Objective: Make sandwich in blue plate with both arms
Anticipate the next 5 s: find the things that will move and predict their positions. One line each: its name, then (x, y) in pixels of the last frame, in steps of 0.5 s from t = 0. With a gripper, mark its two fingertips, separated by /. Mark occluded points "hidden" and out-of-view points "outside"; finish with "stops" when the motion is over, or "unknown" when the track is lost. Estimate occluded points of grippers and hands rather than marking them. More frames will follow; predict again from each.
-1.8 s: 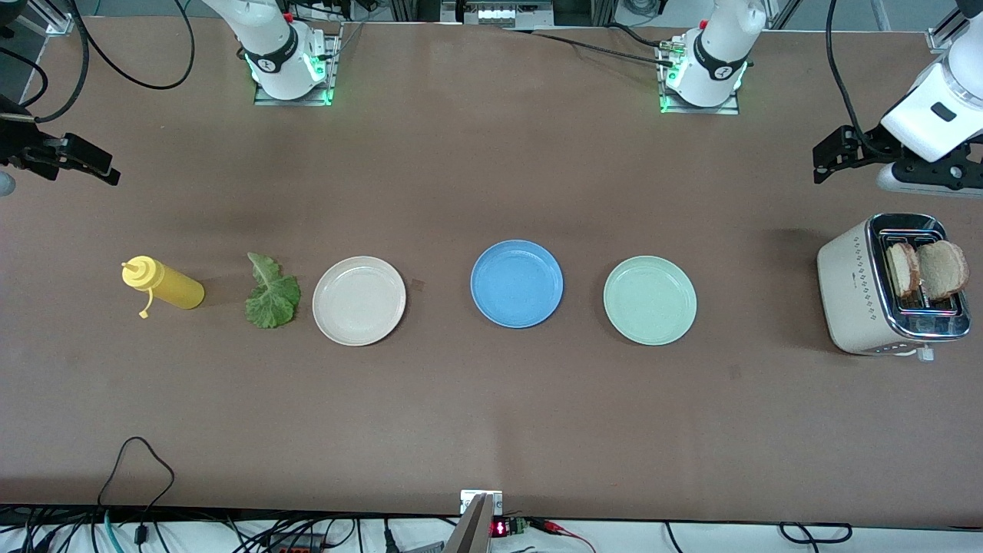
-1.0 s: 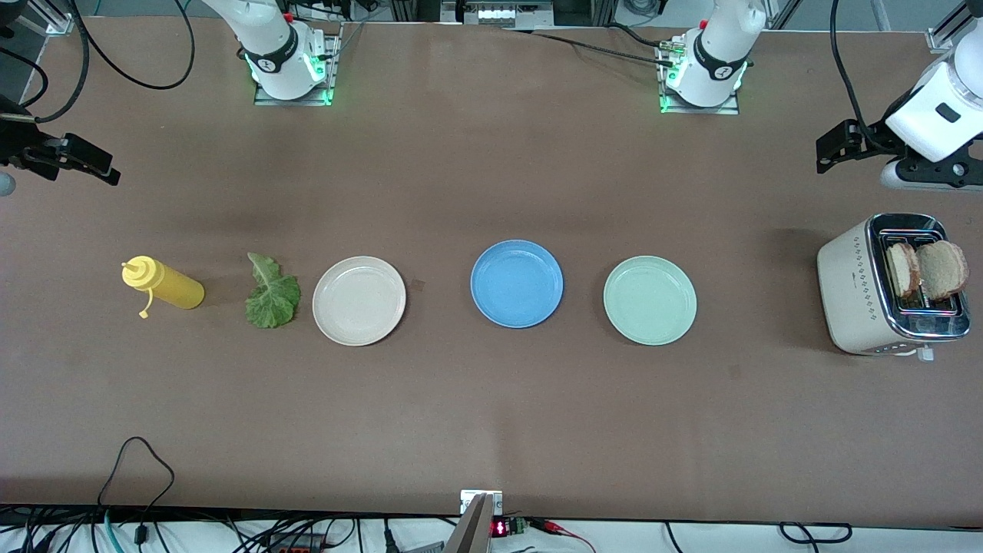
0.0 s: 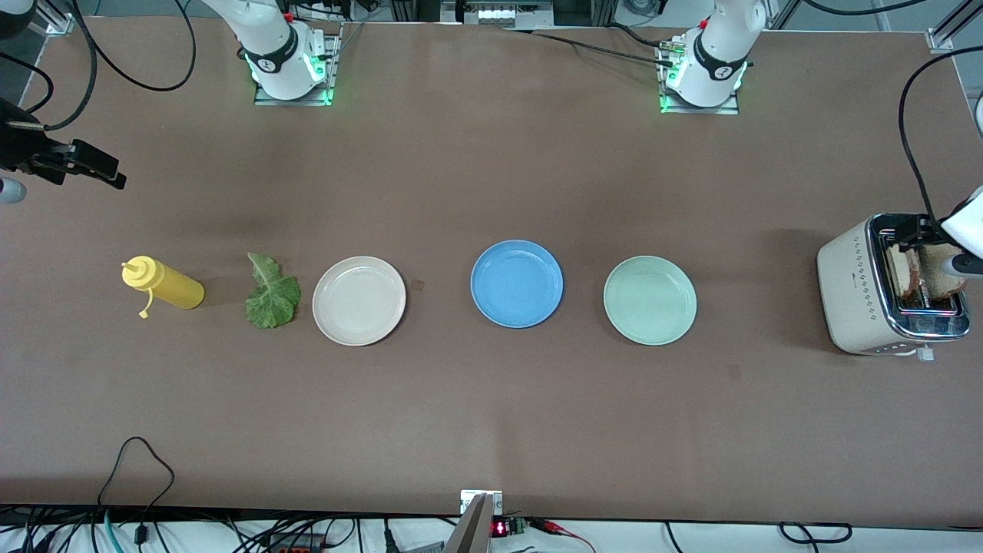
green lettuce leaf: (272, 293) (272, 293) (272, 293) (272, 293) (272, 296) (272, 299) (266, 309) (275, 318) (336, 314) (426, 306) (511, 299)
bread slice: (900, 270) (899, 274) (899, 276) (899, 263) (808, 235) (660, 247) (564, 264) (514, 276) (516, 280) stops
robot's left gripper: (903, 248)/(968, 253) (881, 261)/(927, 264) (897, 269)/(905, 270) (913, 257)/(919, 258) (832, 214)/(838, 215) (658, 233)/(661, 235) (558, 281)/(560, 283) (524, 270)/(525, 271) (537, 273)/(548, 285) (595, 254)/(613, 278) (680, 219)/(713, 241)
robot's right gripper: (64, 180)/(120, 184) (109, 200)/(163, 200) (161, 256)/(212, 254) (213, 295)/(257, 292) (248, 292)/(288, 286) (259, 291)/(278, 287) (259, 298)/(264, 297) (259, 303)/(264, 301) (311, 298)/(315, 294) (407, 284)/(408, 280) (488, 303)/(488, 299)

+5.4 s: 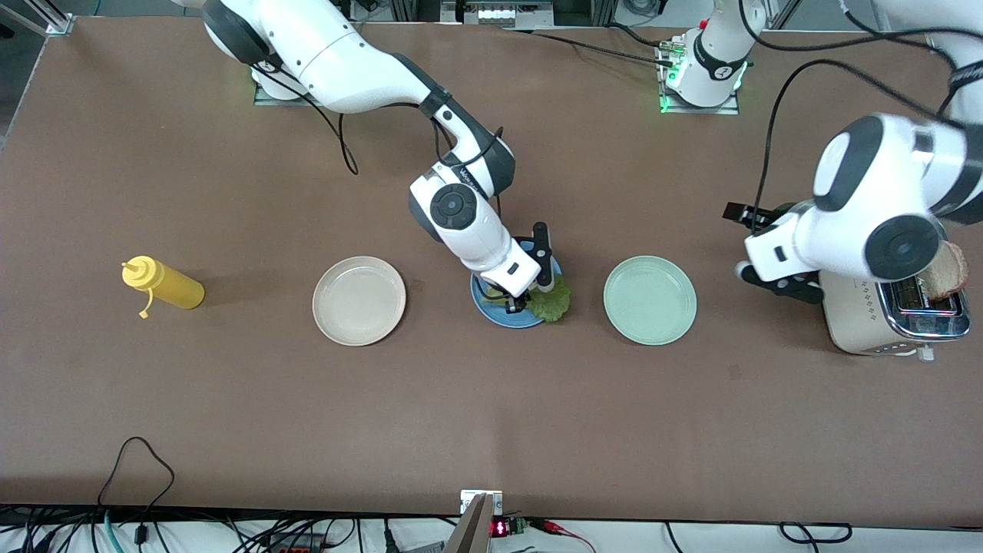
green lettuce leaf: (545, 296) (528, 287) (525, 286) (525, 278) stops
robot's left gripper: (733, 213)/(781, 229) (787, 217)/(847, 230) (814, 215)/(883, 226) (810, 196)/(876, 201) (825, 197)/(891, 200) (833, 193)/(899, 196) (829, 187)/(894, 190) stops
robot's right gripper: (524, 301)/(524, 297) (520, 291)/(520, 288) (518, 292)/(516, 280) (515, 287)/(510, 249) (508, 276)/(507, 234) (321, 339)/(344, 293) (152, 326)/(185, 286) (100, 289)/(120, 244) (118, 288)/(134, 245) (130, 283)/(143, 240) (150, 294)/(163, 252)

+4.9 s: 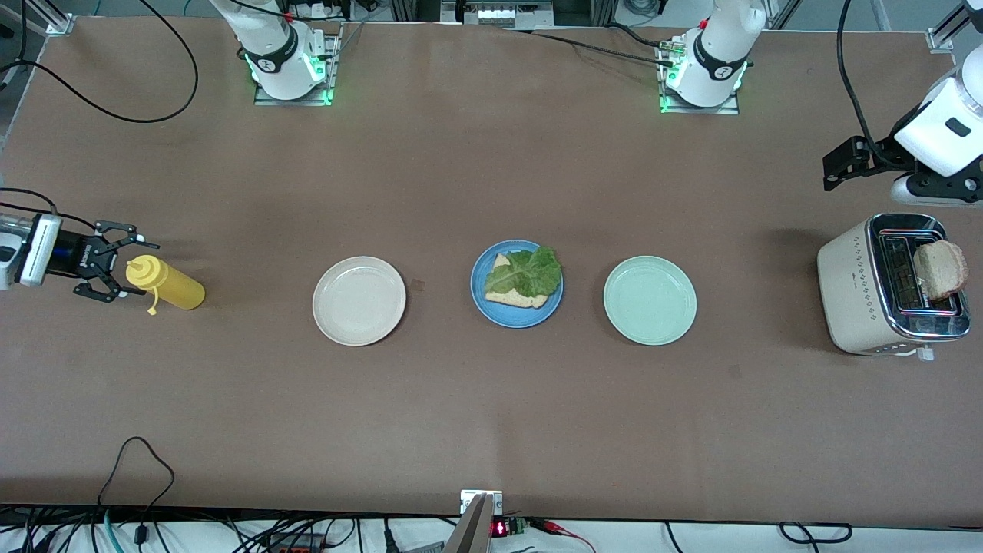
yellow mustard bottle: (167, 283) (170, 283) (172, 283) (186, 292) (228, 309) (353, 302) (395, 291) (414, 300) (424, 307) (369, 309) (314, 310)
bread slice: (937, 270) (937, 270) (937, 270) (937, 270) (937, 270) (937, 270) (937, 270) (942, 264) (937, 257) (860, 237) (782, 217)
robot's left gripper: (828, 185)/(893, 188) (828, 185)/(893, 188) (828, 185)/(893, 188) (877, 196)/(941, 191) (937, 219)/outside (949, 245)/outside (932, 264)/(970, 270) (950, 268)/(957, 270) (971, 246)/(978, 247) (959, 198)/(966, 199) (845, 193)/(848, 196)
robot's right gripper: (146, 291)/(159, 249) (166, 300)/(179, 260) (181, 305)/(195, 267) (188, 311)/(197, 285) (237, 337)/(243, 312) (346, 327)/(350, 302) (400, 309)/(396, 288) (432, 315)/(425, 295) (427, 328)/(421, 308) (427, 318)/(423, 296) (332, 325)/(336, 300)

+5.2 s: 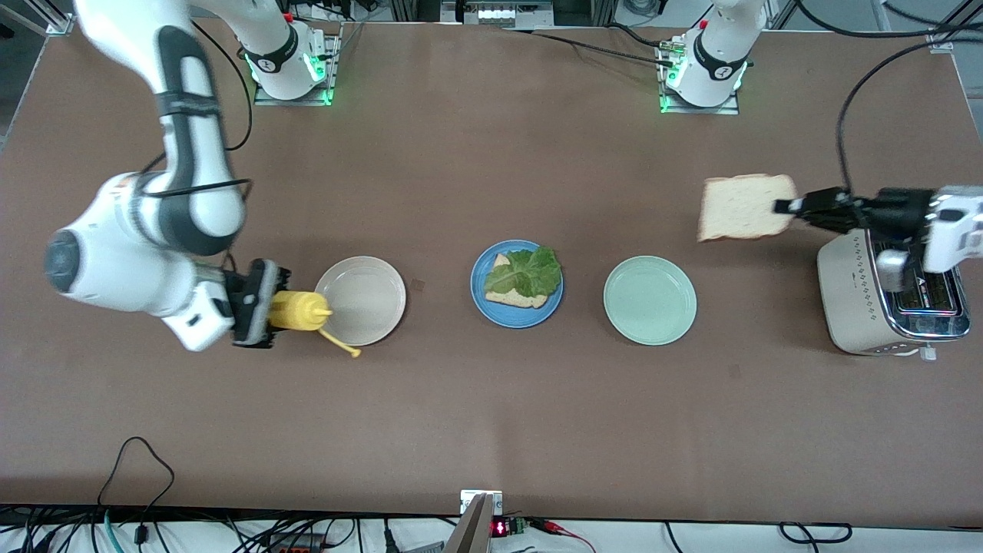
yellow mustard bottle: (289, 310) (221, 311) (183, 303) (185, 294) (193, 292) stops
bread slice: (746, 207) (631, 252) (555, 275) (524, 275) stops
robot's left gripper: (773, 207)/(774, 209) (637, 256)/(638, 257) (569, 275)/(570, 276) (542, 275)/(544, 276) (544, 279)/(553, 290) (590, 283)/(605, 302) (669, 266)/(701, 279) (749, 237)/(799, 244) (829, 203)/(894, 205) (846, 195)/(914, 198) (832, 184)/(898, 190)
robot's right gripper: (289, 328)/(295, 302) (226, 340)/(235, 315) (194, 323)/(206, 301) (205, 313)/(216, 292) (210, 311)/(221, 290) (208, 312)/(221, 286) (150, 301)/(167, 261) (75, 285)/(97, 241) (122, 277)/(164, 252) (71, 248)/(130, 245) (34, 215)/(93, 217)

